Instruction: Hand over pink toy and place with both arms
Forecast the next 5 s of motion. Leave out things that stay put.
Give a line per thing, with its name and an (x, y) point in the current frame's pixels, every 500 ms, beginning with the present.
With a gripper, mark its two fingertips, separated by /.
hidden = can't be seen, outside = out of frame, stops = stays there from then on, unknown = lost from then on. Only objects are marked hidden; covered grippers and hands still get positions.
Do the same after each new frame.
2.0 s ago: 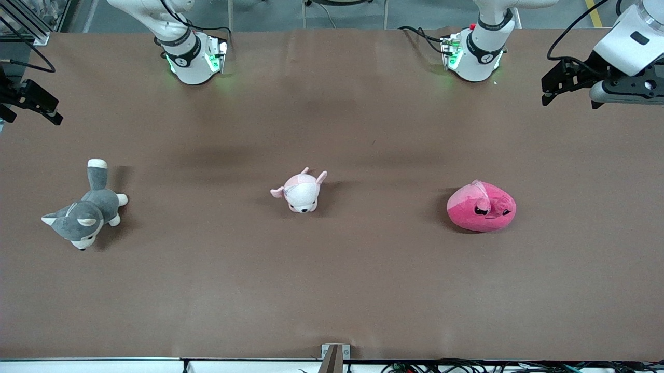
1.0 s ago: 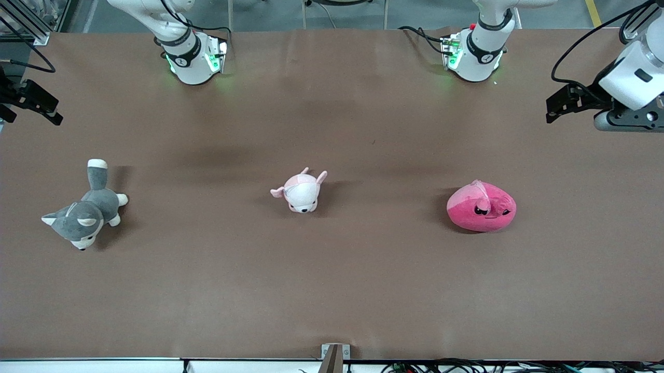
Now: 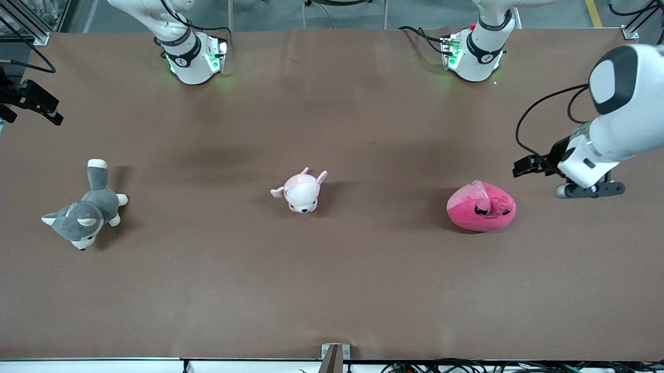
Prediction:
bright pink round plush toy: (481, 207) (481, 207) (481, 207) (482, 208) (485, 209) (443, 187) (393, 164) (322, 164) (280, 163) (261, 153) (251, 153)
robot's left gripper: (514, 175)/(543, 174) (499, 194)/(522, 192) (496, 204)/(513, 203) (502, 205)/(505, 205) (504, 192)/(507, 192) (462, 166)/(465, 166) (414, 144)/(416, 144) (334, 143)/(337, 143) (272, 138)/(275, 137) (257, 135)/(259, 134) (250, 134)/(253, 133)
robot's right gripper: (15, 119)/(59, 122) (16, 119)/(59, 122) (16, 119)/(59, 122) (16, 119)/(59, 122) (18, 120)/(61, 122) (55, 125)/(87, 125) (119, 141)/(137, 138) (149, 140)/(165, 135) (176, 144)/(191, 139) (185, 142)/(201, 136) (200, 143)/(221, 136)

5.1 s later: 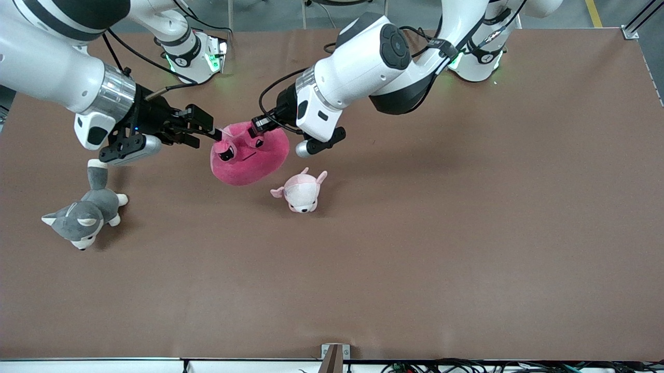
bright pink round plush toy: (250, 153) (250, 152) (251, 147) (254, 145) (247, 148) (214, 163) (181, 184) (185, 194) (189, 203) (192, 209) (190, 212)
robot's left gripper: (250, 134)/(253, 133) (250, 134)/(252, 133) (248, 131)/(250, 131) (247, 130)/(249, 129) (244, 133)/(255, 129) (263, 160)/(292, 150) (341, 210)/(371, 198) (432, 229)/(469, 223) (500, 205)/(544, 203) (557, 161)/(605, 161) (580, 132)/(627, 133)
robot's right gripper: (200, 144)/(221, 137) (206, 147)/(227, 141) (208, 151)/(229, 145) (222, 146)/(224, 145) (222, 144)/(224, 143) (201, 153)/(203, 153) (169, 182)/(171, 182) (165, 197)/(166, 198) (166, 204)/(167, 205) (164, 210)/(166, 210) (164, 213)/(165, 214)

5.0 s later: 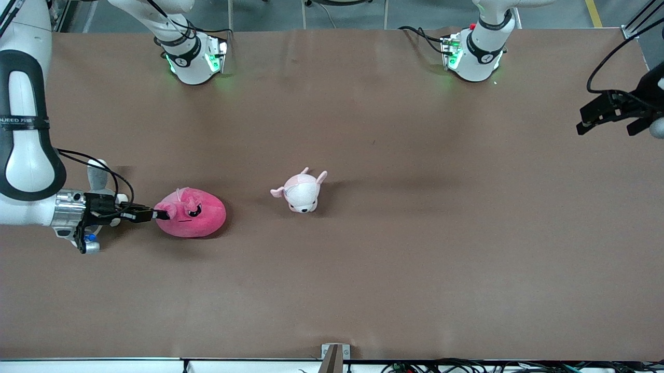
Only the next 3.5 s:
robot's left gripper: (580, 131)/(626, 132) (578, 116)/(625, 117) (557, 116)/(603, 119) (558, 116)/(603, 118) (554, 110)/(598, 112) (555, 107)/(599, 109) (557, 107)/(602, 109) (564, 106)/(609, 107)
robot's right gripper: (164, 214)/(165, 214) (159, 217)/(162, 219) (84, 207)/(109, 211) (23, 182)/(66, 186) outside/(31, 165) outside/(25, 163) outside/(40, 144) (11, 130)/(54, 133)

